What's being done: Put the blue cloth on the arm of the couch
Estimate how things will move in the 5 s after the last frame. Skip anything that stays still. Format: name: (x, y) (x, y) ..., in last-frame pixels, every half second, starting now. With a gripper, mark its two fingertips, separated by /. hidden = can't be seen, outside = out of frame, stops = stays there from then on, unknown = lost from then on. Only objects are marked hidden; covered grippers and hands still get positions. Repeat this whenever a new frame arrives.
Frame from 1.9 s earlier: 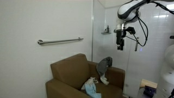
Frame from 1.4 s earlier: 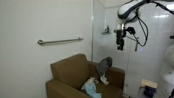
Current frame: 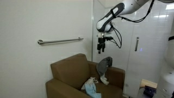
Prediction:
gripper: (103, 52)/(100, 54) (103, 52)/(99, 54) (101, 54)/(98, 55) (96, 62)/(93, 64) (95, 77)/(92, 80) (93, 83)/(90, 87) (93, 82)/(89, 85) (91, 88)/(87, 93) (89, 92)/(86, 96) (88, 94)/(87, 96) (88, 95)/(88, 95)

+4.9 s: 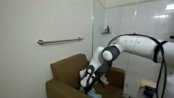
light blue cloth: (92, 93) (90, 90) (88, 87) (90, 84) (92, 81) (85, 79) (78, 77) (71, 80) (69, 86) (69, 88) (69, 88)
gripper: (88, 95)/(88, 95) (88, 90)/(88, 90) (87, 82)/(87, 82) (89, 77)/(89, 77) (91, 74)/(91, 74) (89, 73)/(89, 73) (79, 63)/(79, 64) (68, 70)/(68, 70) (68, 75)/(67, 75) (67, 80)/(67, 80) (66, 78)/(64, 82)

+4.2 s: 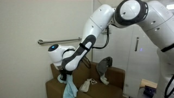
gripper: (68, 77)/(68, 77) (66, 80)/(66, 81) (65, 77)/(62, 83) (60, 76)/(55, 85) (57, 65)/(52, 73) (75, 58)/(70, 64) (93, 57)/(89, 62) (92, 57)/(87, 62) (95, 53)/(90, 55) (103, 51)/(97, 51) (105, 56)/(100, 56)

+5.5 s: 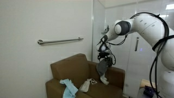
dark gray cloth: (104, 65) (103, 65) (103, 66) (103, 66) (103, 66) (103, 66) (103, 66) (103, 66) (102, 66) (100, 65) (96, 67)
gripper: (106, 61)/(100, 61) (104, 62)/(101, 62) (101, 61)/(100, 61) (97, 57)/(97, 57) (103, 59)/(100, 60) (108, 60)/(102, 60) (106, 59)/(101, 60) (104, 61)/(99, 61) (101, 62)/(98, 63) (100, 63)/(99, 63) (96, 57)/(96, 57)

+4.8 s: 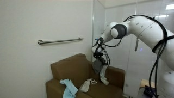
dark gray cloth: (98, 65) (93, 70) (87, 76) (82, 82) (84, 85) (85, 88) (87, 91) stops
gripper: (98, 60)/(97, 60) (94, 54)/(93, 54) (86, 57)/(85, 57) (78, 75)/(77, 75) (78, 89)/(78, 90) (85, 96)/(85, 97) (88, 91)/(87, 92) (86, 95)/(86, 96) (87, 96)/outside (86, 94)/outside (82, 90)/(85, 97)

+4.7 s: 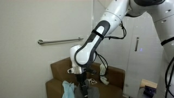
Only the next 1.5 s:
gripper: (84, 92)/outside (80, 87)/(82, 94) (74, 70)/(74, 77) (90, 57)/(87, 61)

